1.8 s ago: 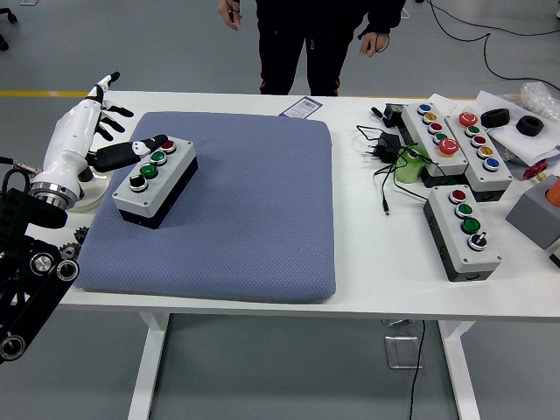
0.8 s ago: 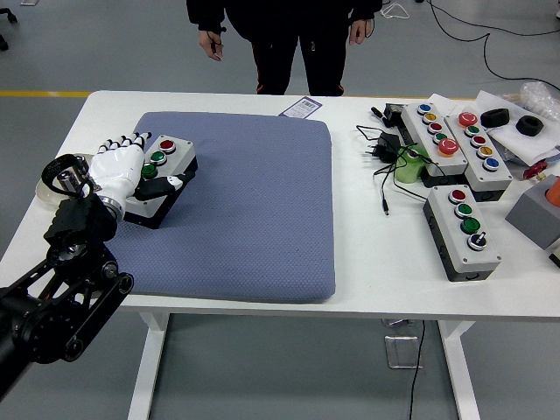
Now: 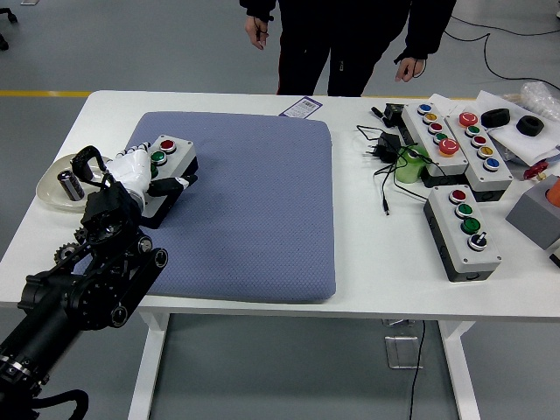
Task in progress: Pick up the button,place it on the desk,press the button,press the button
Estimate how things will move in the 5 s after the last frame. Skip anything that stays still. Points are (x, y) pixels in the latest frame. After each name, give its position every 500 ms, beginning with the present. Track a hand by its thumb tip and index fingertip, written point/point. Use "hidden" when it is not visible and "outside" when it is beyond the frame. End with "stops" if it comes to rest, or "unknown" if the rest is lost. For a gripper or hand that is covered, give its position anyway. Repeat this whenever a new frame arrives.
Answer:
grey four-button control box: (156, 181) (155, 182) (157, 182) (168, 177) (208, 175) (226, 199) (222, 213) stops
white and black robot hand: (196, 178)/(149, 144) (184, 194)/(143, 152) (180, 199)/(144, 154) (182, 199)/(153, 151) (211, 201)/(205, 145) (219, 225)/(238, 169) (211, 236)/(241, 180) (225, 199)/(241, 126) (250, 170)/(247, 103) (252, 189)/(239, 159) (251, 211)/(232, 186)
human hand on the left: (264, 43)/(263, 49) (259, 79)/(258, 85) (257, 81)/(256, 87) (266, 80)/(265, 85) (293, 61)/(291, 66) (298, 47)/(294, 48) outside outside outside outside outside
human hand on the right: (396, 80)/(405, 81) (392, 68)/(401, 67) (387, 77)/(396, 76) (398, 85)/(407, 85) (435, 91)/(444, 92) (430, 78)/(439, 84) outside outside outside outside outside

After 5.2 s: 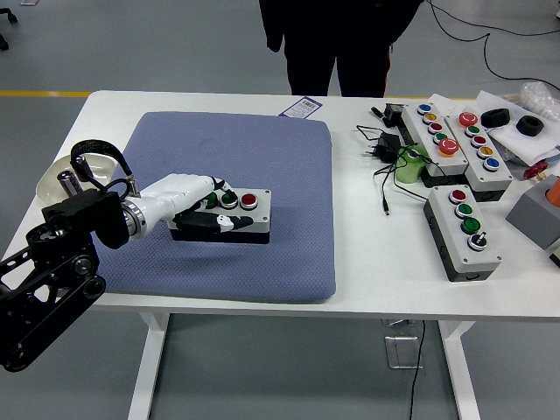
grey four-button control box: (219, 213) (216, 215) (218, 213) (219, 215) (214, 213) (214, 213) (214, 213) (199, 202) (171, 184) (166, 177) (166, 178)
white and black robot hand: (252, 220)/(232, 196) (245, 227)/(227, 199) (258, 208)/(242, 186) (266, 220)/(249, 199) (262, 219)/(244, 198) (160, 87)/(149, 71) (62, 90)/(68, 62) (39, 105)/(48, 71) stops
human hand on the left: outside outside outside outside outside outside (239, 33)/(235, 44) outside (227, 26)/(225, 32) (222, 26)/(220, 32) outside
human hand on the right: outside outside outside outside outside (394, 24)/(401, 28) (292, 141)/(300, 172) (234, 158)/(241, 196) (194, 140)/(207, 174) (187, 134)/(202, 166) (188, 134)/(206, 172)

